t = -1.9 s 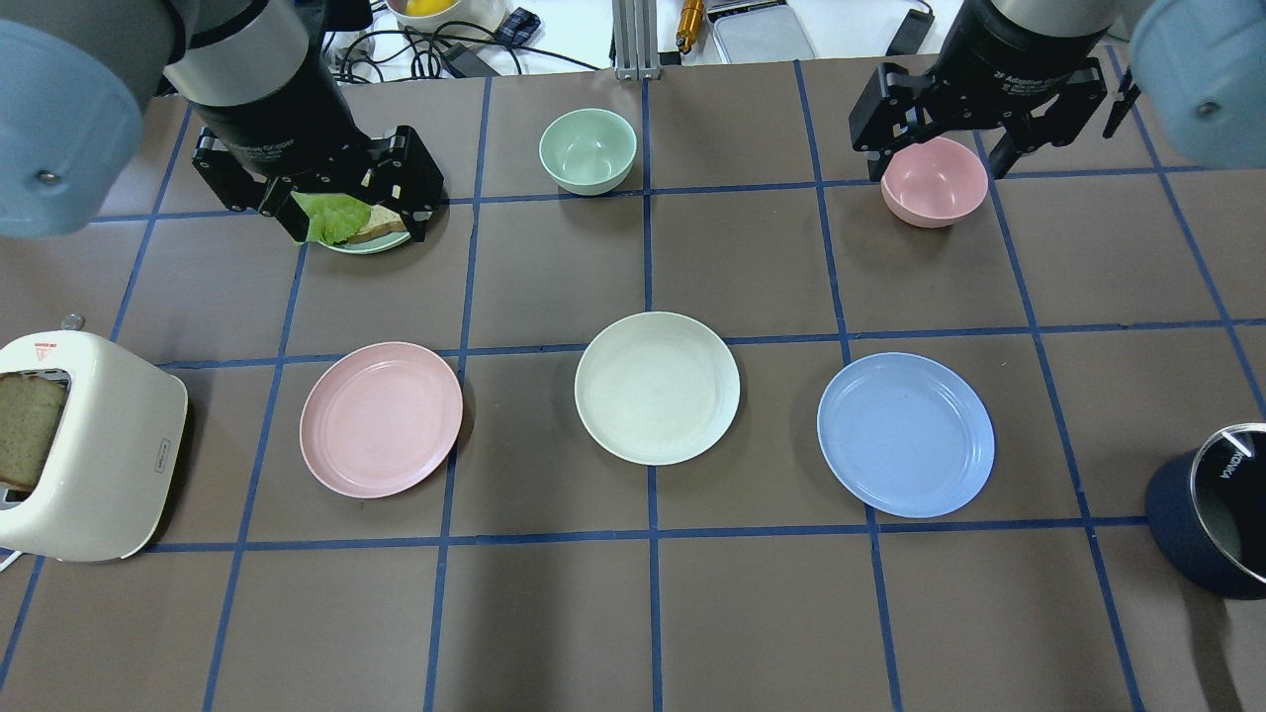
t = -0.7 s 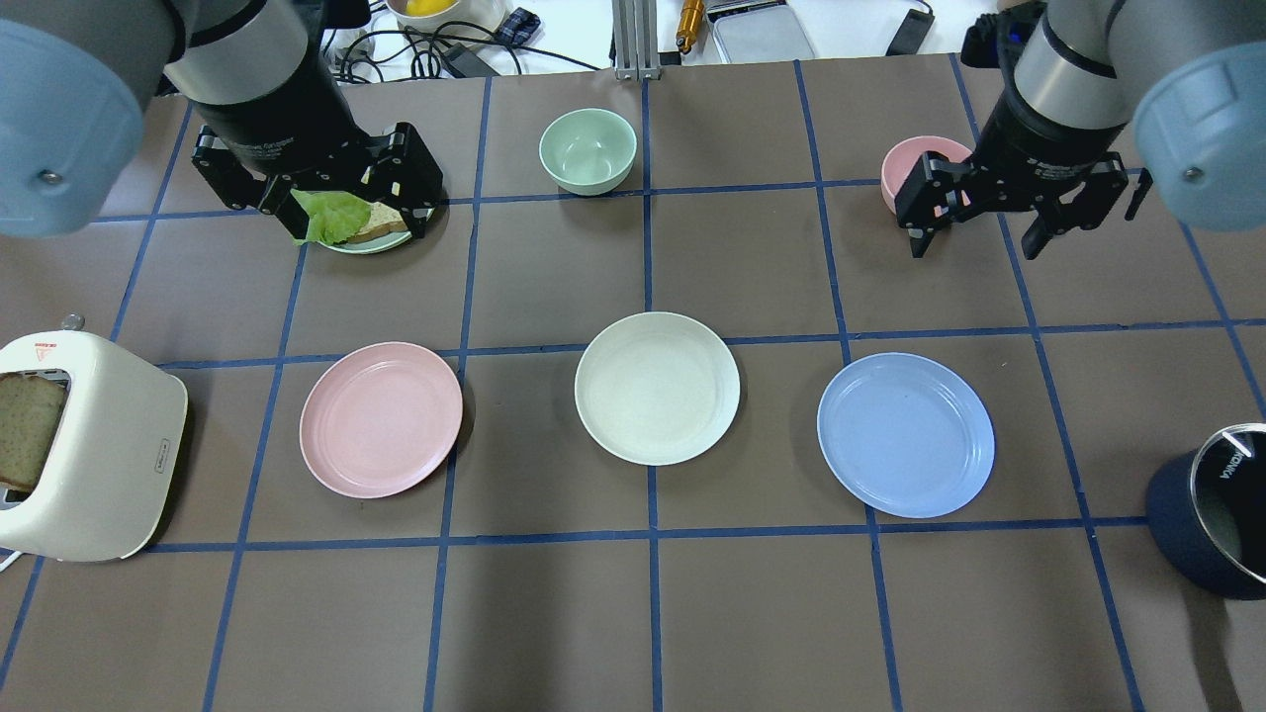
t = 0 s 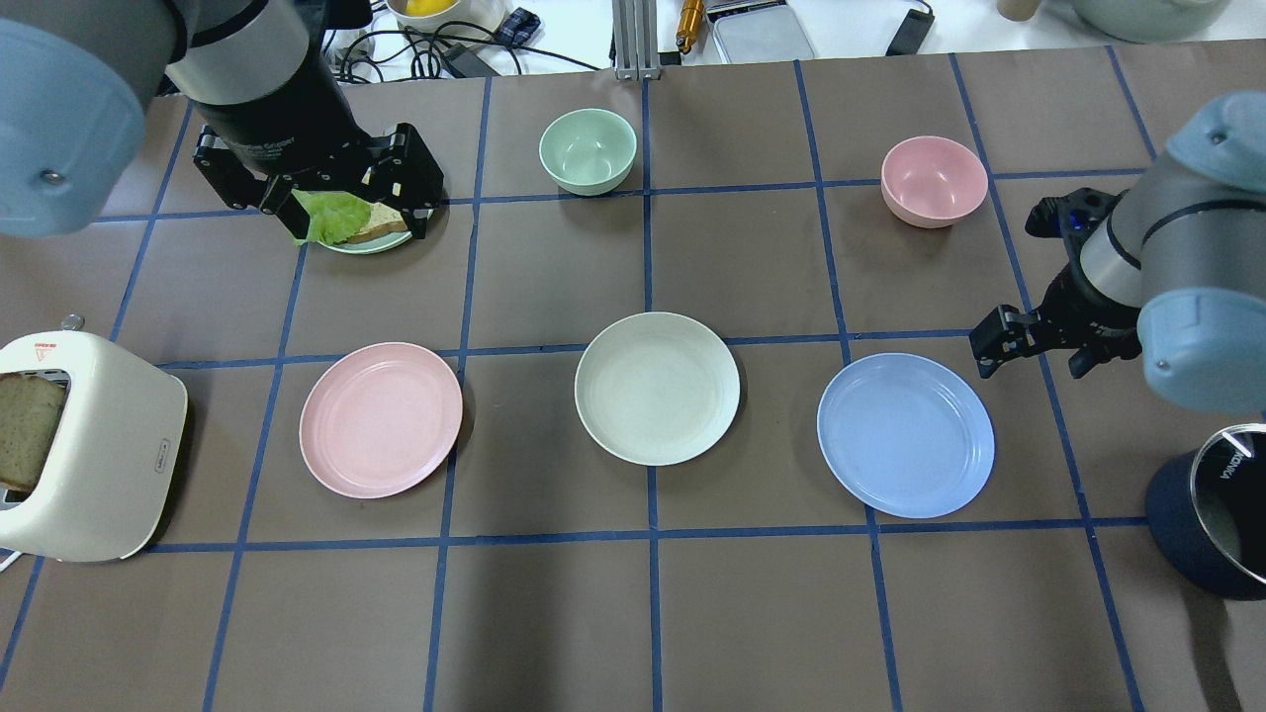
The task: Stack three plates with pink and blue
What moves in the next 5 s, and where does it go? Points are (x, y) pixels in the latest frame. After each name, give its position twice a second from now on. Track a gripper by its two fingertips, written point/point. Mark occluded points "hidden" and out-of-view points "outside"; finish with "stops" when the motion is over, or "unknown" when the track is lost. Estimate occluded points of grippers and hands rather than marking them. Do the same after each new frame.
robot's left gripper: (311, 230)/(419, 230) (311, 230)/(419, 230) (311, 230)/(419, 230) (311, 230)/(418, 230) (309, 231)/(417, 232) (308, 231)/(415, 233) (307, 231)/(415, 232) (310, 234)/(416, 236) (311, 235)/(417, 236) (322, 241)/(426, 241) (388, 289)/(474, 289)
robot's right gripper: (985, 367)/(1069, 368) (969, 401)/(1048, 402) (962, 406)/(1039, 407) (959, 409)/(1035, 410) (959, 409)/(1035, 411) (959, 409)/(1035, 411) (958, 413)/(1033, 415) (955, 417)/(1030, 419) stops

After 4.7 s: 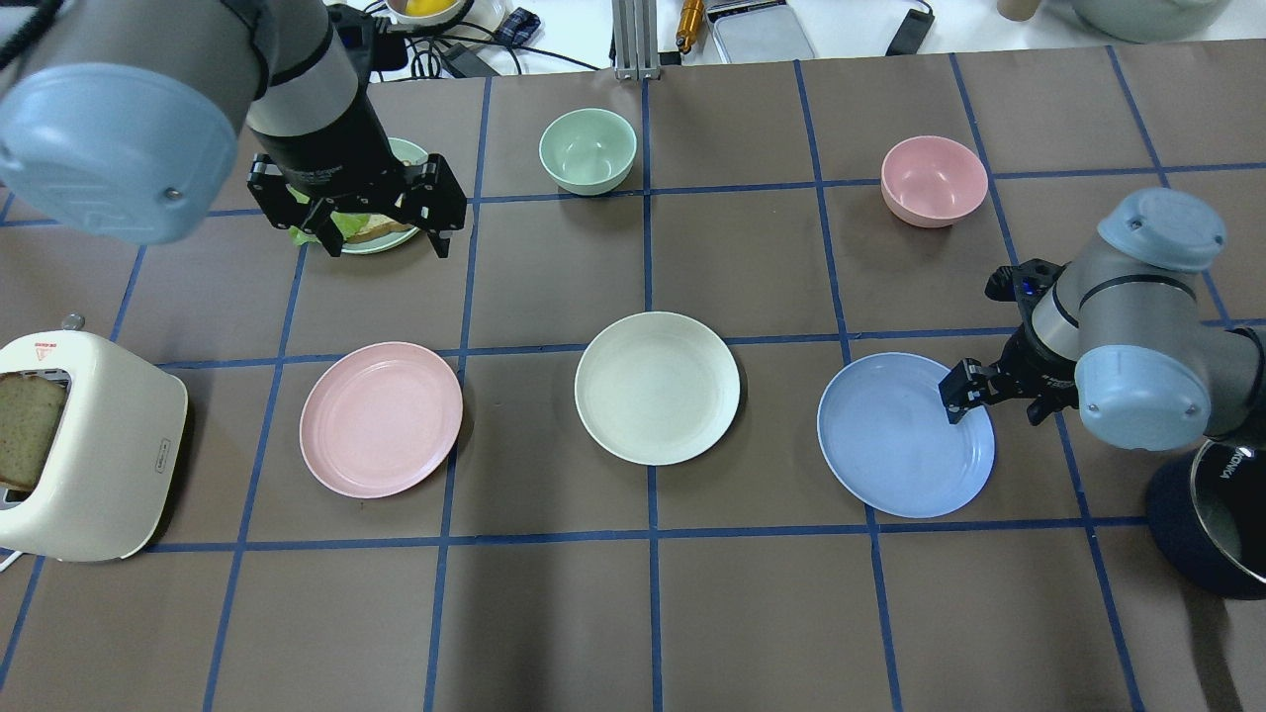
pink plate: (380, 419) (380, 419) (380, 419) (380, 419) (380, 419) (380, 419) (376, 420) (370, 422) (376, 417) (412, 360) (482, 330)
blue plate: (906, 435) (904, 435) (903, 435) (905, 432) (911, 426) (921, 405) (932, 375) (946, 348) (956, 335) stops
robot's left gripper: (347, 251)/(444, 252) (401, 314)/(482, 315) (420, 351)/(488, 353) (418, 384)/(470, 387) (422, 406)/(465, 406) (427, 412)/(469, 409) (438, 415)/(465, 412) (451, 416)/(453, 415) (460, 399)/(462, 399) (488, 346)/(491, 346) (566, 312)/(569, 312)
robot's right gripper: (953, 417)/(1027, 419) (949, 426)/(1021, 429) (958, 435)/(1000, 436) (979, 429)/(983, 429) (985, 426)/(990, 426) (1007, 395)/(1010, 395) (1019, 367)/(1023, 367) (1035, 346)/(1038, 347) (1045, 334)/(1049, 334) stops

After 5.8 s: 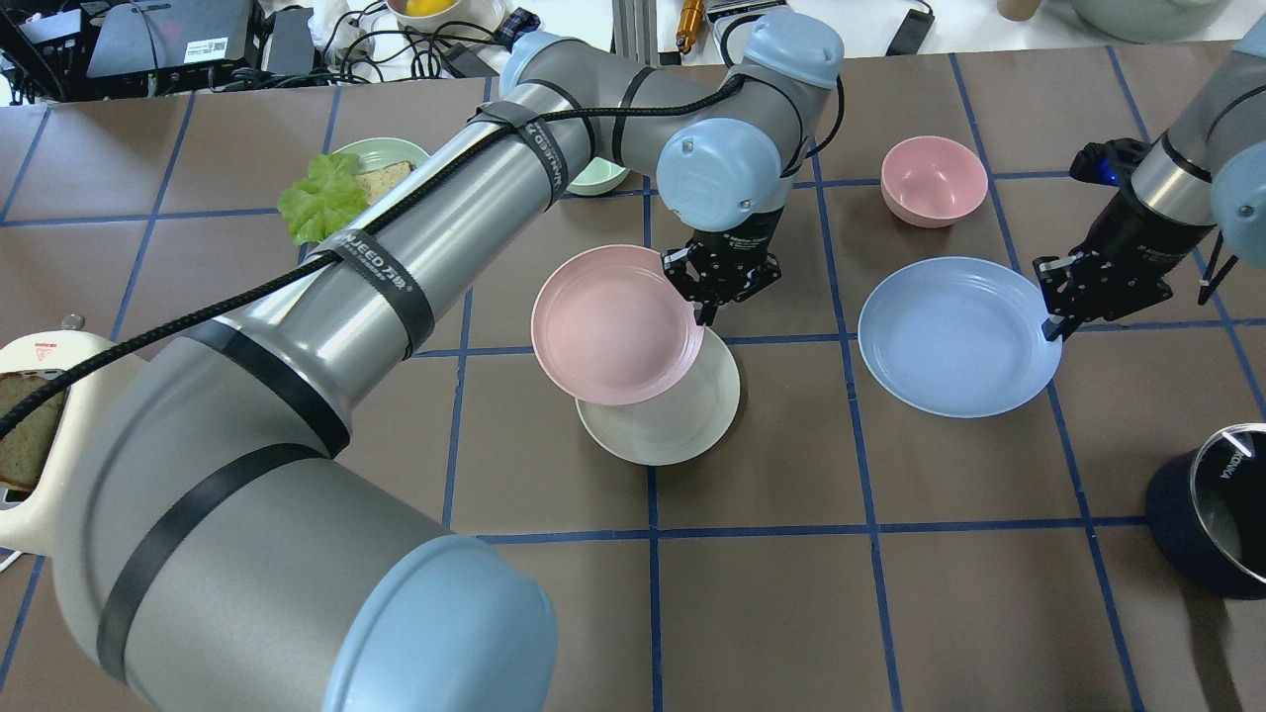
pink plate: (617, 324) (637, 348) (653, 370) (654, 377) (657, 380) stops
blue plate: (959, 336) (962, 339) (963, 340) (963, 340) (963, 340) (958, 342) (954, 344) (914, 345) (872, 347) (829, 348) (769, 350)
robot's left gripper: (699, 319)/(702, 319) (725, 344)/(728, 344) (733, 360)/(735, 360) (732, 368)/(734, 368) (735, 371)/(737, 371) (732, 372)/(742, 372) (707, 362)/(772, 364) (680, 313)/(762, 315) (598, 255)/(688, 256) (494, 270)/(587, 272) (433, 326)/(527, 323)
robot's right gripper: (1048, 336)/(1052, 336) (1052, 338)/(1056, 339) (1053, 338)/(1057, 339) (1052, 339)/(1057, 339) (1052, 338)/(1056, 339) (1050, 340)/(1054, 341) (1044, 344)/(1049, 345) (1016, 375)/(1020, 376) (957, 363)/(961, 364) (914, 358)/(918, 359) (853, 363)/(857, 364)

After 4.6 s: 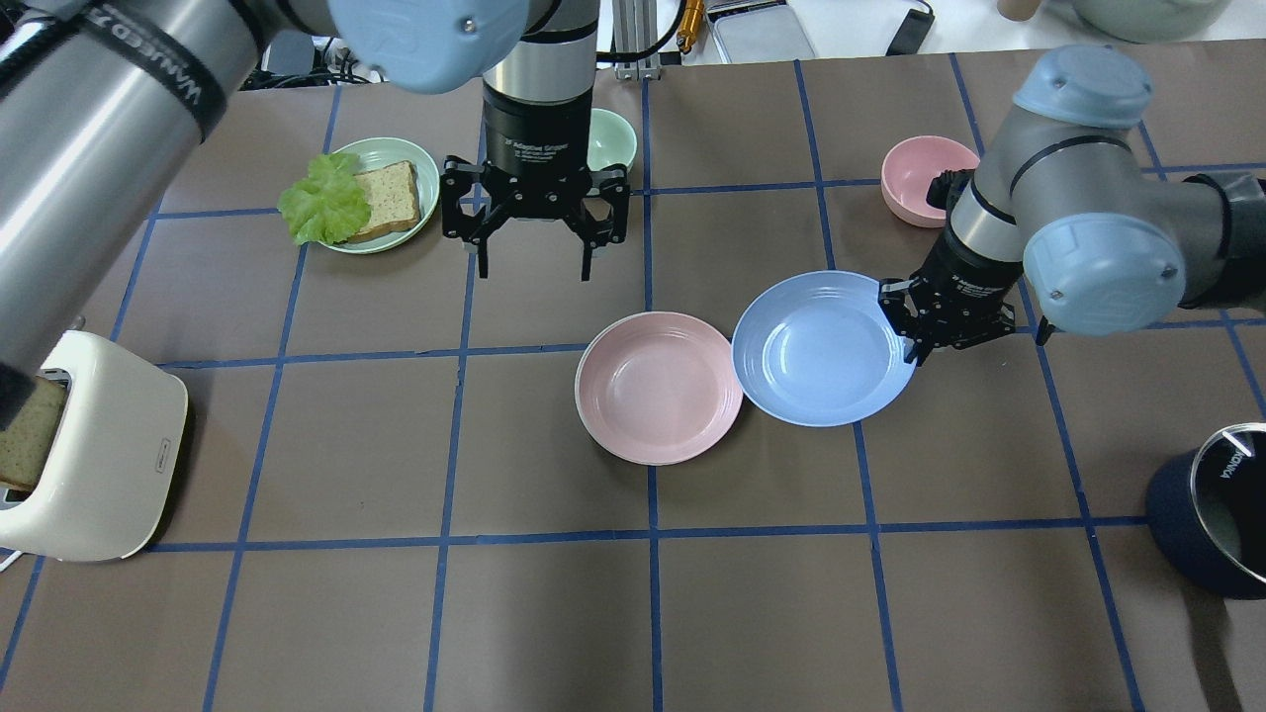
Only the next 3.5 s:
blue plate: (825, 348) (762, 350) (717, 361) (684, 370) (669, 380) (659, 384) stops
robot's left gripper: (485, 275)/(577, 277) (428, 332)/(523, 328) (390, 362)/(487, 352) (408, 338)/(509, 324) (417, 323)/(519, 313) (406, 301)/(509, 294) (390, 285)/(492, 287) (368, 278)/(471, 278)
robot's right gripper: (908, 358)/(912, 359) (846, 364)/(850, 365) (785, 380)/(788, 381) (761, 385)/(765, 386) (744, 386)/(751, 388) (728, 340)/(795, 360) (787, 254)/(875, 257) (857, 219)/(959, 216)

